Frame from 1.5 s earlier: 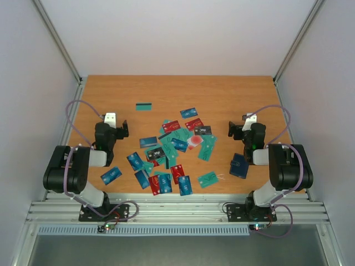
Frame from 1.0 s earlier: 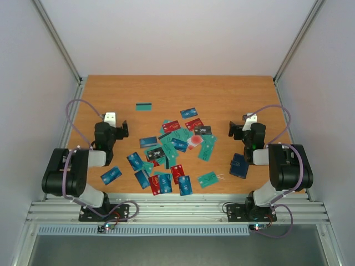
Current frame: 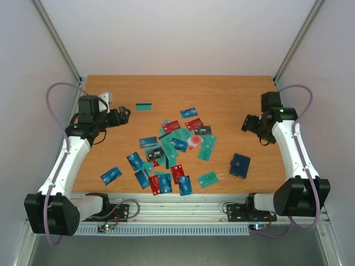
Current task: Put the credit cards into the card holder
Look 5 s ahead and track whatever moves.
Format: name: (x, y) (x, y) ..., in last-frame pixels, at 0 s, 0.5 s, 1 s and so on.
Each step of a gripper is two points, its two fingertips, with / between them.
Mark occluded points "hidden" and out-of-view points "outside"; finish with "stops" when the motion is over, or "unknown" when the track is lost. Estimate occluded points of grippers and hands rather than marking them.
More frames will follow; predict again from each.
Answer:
dark blue card holder: (240, 166) (240, 166) (240, 166) (235, 161) (234, 159) (229, 142) (212, 125) (195, 116) (188, 114) (189, 112) (194, 107)
robot's left gripper: (113, 115)/(130, 112) (127, 132)/(141, 129) (130, 138)/(143, 136) (133, 140)/(145, 138) (137, 141)/(149, 139) (157, 138)/(167, 135) (167, 126)/(174, 121) (175, 122)/(179, 117) (182, 123)/(184, 121) (183, 122)/(184, 122) (188, 114)/(188, 113)
robot's right gripper: (245, 128)/(265, 137) (242, 156)/(255, 164) (242, 165)/(251, 173) (240, 165)/(242, 168) (239, 162)/(240, 164) (235, 145)/(236, 146) (217, 127)/(218, 128) (200, 119)/(201, 120) (194, 117)/(195, 117) (192, 115)/(197, 118) (199, 108)/(209, 115)

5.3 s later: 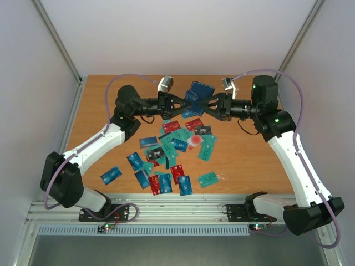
dark blue card holder: (199, 99) (199, 95) (199, 100) (201, 108) (200, 120) (198, 130) (197, 133) (195, 136) stops
robot's left gripper: (191, 106)/(191, 105) (191, 102)/(190, 101) (189, 109)/(190, 104) (175, 111)/(183, 117) (183, 127)/(188, 140) (187, 128)/(190, 144) (188, 126)/(191, 139) (193, 128)/(195, 140) (191, 122)/(194, 134) (191, 107)/(195, 120) (169, 112)/(181, 129)
robot's right gripper: (198, 104)/(201, 108) (197, 95)/(198, 97) (198, 102)/(199, 103) (200, 108)/(201, 109) (197, 126)/(198, 127) (199, 131)/(201, 132) (197, 134)/(199, 135) (196, 137)/(197, 138) (196, 134)/(198, 135) (199, 127)/(201, 128) (196, 137)/(198, 138)

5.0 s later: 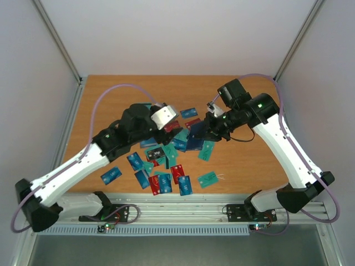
dark blue card holder: (196, 136) (195, 135) (194, 133) (193, 132) (192, 131) (193, 127) (194, 124) (195, 123) (196, 121) (195, 119) (196, 118)
robot's left gripper: (169, 111)/(181, 128) (178, 126)/(186, 140) (178, 123)/(185, 132) (176, 124)/(183, 131) (178, 126)/(182, 131) (179, 128)/(182, 132) (177, 124)/(179, 128) (177, 123)/(179, 126) (180, 125)/(182, 128) (182, 125)/(183, 127) (185, 127)/(185, 127)
robot's right gripper: (196, 137)/(198, 138) (194, 137)/(196, 138) (194, 135)/(196, 136) (192, 133)/(194, 133) (192, 133)/(193, 133) (192, 128)/(192, 128) (197, 125)/(197, 124) (197, 125)/(197, 125) (197, 124)/(197, 123) (196, 120)/(196, 120) (195, 121)/(197, 120)

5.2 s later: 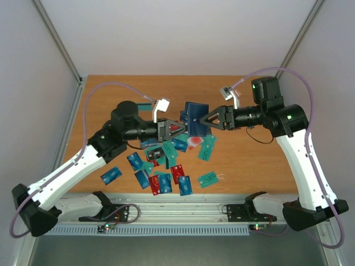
dark blue card holder: (197, 119) (202, 124) (208, 122) (208, 122) (207, 123) (207, 125) (208, 126) (212, 129) (226, 143) (224, 150) (221, 155)
robot's left gripper: (187, 128)/(187, 128) (197, 130)/(197, 130) (203, 128)/(203, 129) (201, 128)/(202, 128) (201, 129)/(202, 129) (202, 132)/(202, 132) (203, 132)/(203, 132) (204, 133)/(204, 133) (200, 135)/(206, 135) (211, 144)/(215, 144) (220, 152)/(224, 152)
robot's right gripper: (201, 122)/(208, 122) (209, 136)/(224, 140) (207, 132)/(220, 135) (212, 130)/(221, 131) (216, 131)/(222, 132) (211, 125)/(218, 125) (211, 123)/(215, 123) (217, 126)/(218, 126) (233, 135)/(234, 135) (232, 142)/(233, 142) (228, 148)/(228, 148)

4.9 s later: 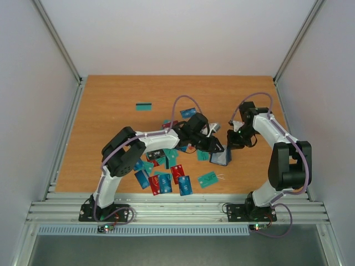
dark blue card holder: (221, 155) (221, 156) (220, 156) (220, 156) (220, 155) (220, 155) (220, 156) (236, 160) (239, 160) (241, 159) (242, 159)
teal credit card: (203, 152) (202, 152) (201, 152) hidden hidden hidden hidden hidden hidden (197, 156) (197, 156)
robot's left gripper: (219, 150)/(224, 151) (214, 153)/(218, 154) (208, 152)/(212, 153) (212, 161)/(215, 162) (212, 160)/(213, 161) (212, 160)/(213, 161) (212, 160)/(213, 160) (210, 160)/(212, 160) (209, 159)/(211, 159) (211, 155)/(217, 157) (211, 154)/(216, 157)
robot's right gripper: (228, 148)/(229, 148) (228, 149)/(228, 149) (226, 149)/(227, 149) (225, 150)/(231, 149) (229, 141)/(240, 141) (212, 143)/(213, 144) (218, 156)/(218, 156) (230, 160)/(230, 160) (241, 161)/(241, 162) (238, 149)/(251, 153) (236, 155)/(249, 157)

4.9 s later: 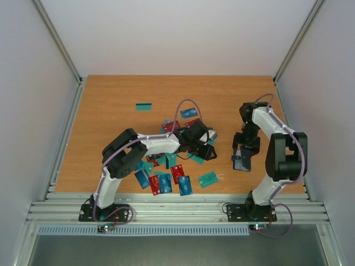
dark blue card holder: (242, 159) (242, 159) (230, 157) (212, 144) (200, 120) (196, 110) (196, 113) (195, 116) (194, 120) (193, 122) (194, 127)
robot's left gripper: (211, 155)/(216, 157) (202, 146)/(207, 149) (188, 147)/(195, 151) (172, 137)/(183, 141) (174, 121)/(178, 120) (179, 119)/(179, 115) (181, 114)/(180, 113) (178, 117)/(178, 116) (178, 122)/(179, 122) (179, 121)/(180, 121) (183, 126)/(183, 126)
robot's right gripper: (236, 154)/(250, 157) (240, 157)/(247, 157) (237, 153)/(237, 153) (221, 139)/(222, 139) (211, 116)/(211, 117) (206, 106)/(207, 107) (205, 106)/(205, 106) (211, 120)/(215, 123) (205, 127)/(207, 128) (204, 128)/(204, 128) (203, 129)/(203, 129)

